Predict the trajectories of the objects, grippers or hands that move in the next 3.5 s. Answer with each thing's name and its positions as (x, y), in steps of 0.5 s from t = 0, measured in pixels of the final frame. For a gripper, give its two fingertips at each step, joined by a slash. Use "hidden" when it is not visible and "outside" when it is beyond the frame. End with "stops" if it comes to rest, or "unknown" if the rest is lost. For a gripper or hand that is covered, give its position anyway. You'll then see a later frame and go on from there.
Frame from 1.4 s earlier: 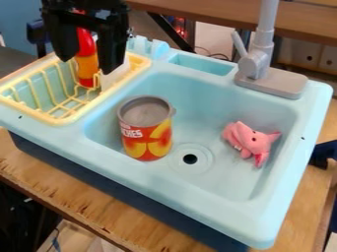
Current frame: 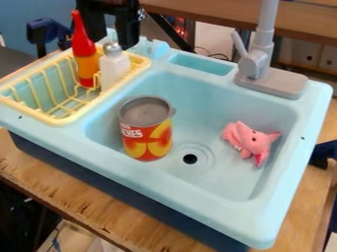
white salt shaker: (114, 70) (115, 70) (116, 70) (101, 75) (74, 84) (59, 90) (50, 95) (44, 98)
black gripper: (97, 40)/(128, 48) (102, 46)/(128, 52) (106, 50)/(127, 54) (90, 55)/(110, 59) (61, 62)/(83, 66) (41, 67)/(68, 72) (29, 72)/(61, 75) (18, 76)/(55, 78)

